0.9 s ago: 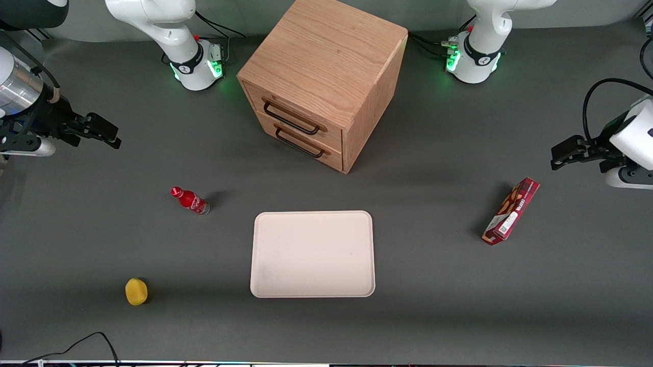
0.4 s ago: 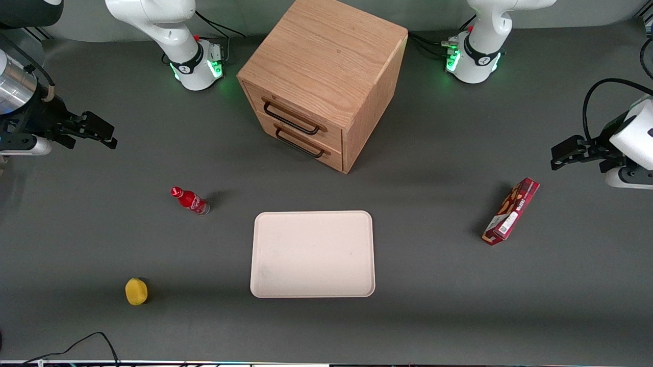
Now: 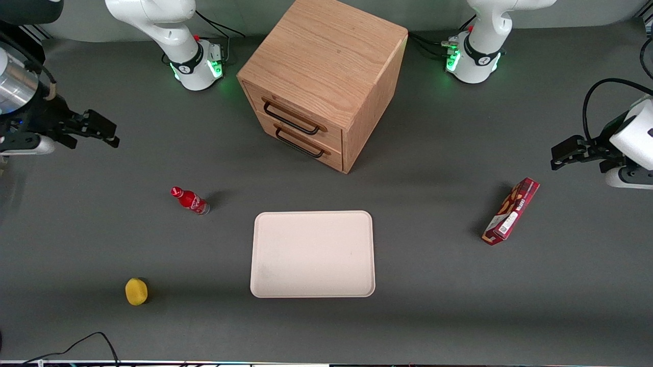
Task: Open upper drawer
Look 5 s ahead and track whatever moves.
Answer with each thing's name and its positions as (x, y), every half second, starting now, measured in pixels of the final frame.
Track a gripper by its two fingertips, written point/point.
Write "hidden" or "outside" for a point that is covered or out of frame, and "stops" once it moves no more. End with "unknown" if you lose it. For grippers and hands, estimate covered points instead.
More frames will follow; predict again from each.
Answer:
wooden upper drawer with black handle: (315, 85) (315, 85) (315, 85) (315, 85) (315, 85) (315, 85) (315, 85) (315, 85) (314, 87) (306, 99) (293, 119)
gripper: (78, 145)/(117, 144) (155, 123)/(195, 110) (202, 125)/(233, 99) (230, 130)/(253, 100) (253, 139)/(273, 109) (269, 142)/(286, 114) (274, 144)/(291, 117) (277, 146)/(293, 120) (275, 149)/(291, 123) (266, 167)/(283, 141) (254, 190)/(269, 163)

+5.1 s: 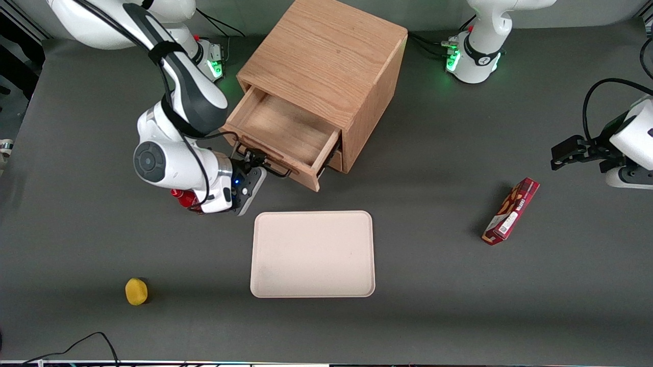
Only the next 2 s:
wooden upper drawer with black handle: (292, 121) (279, 142) (269, 156) stops
gripper: (252, 192)/(268, 165) (232, 213)/(248, 185) (218, 225)/(232, 196) (188, 212)/(213, 185) (110, 163)/(153, 155)

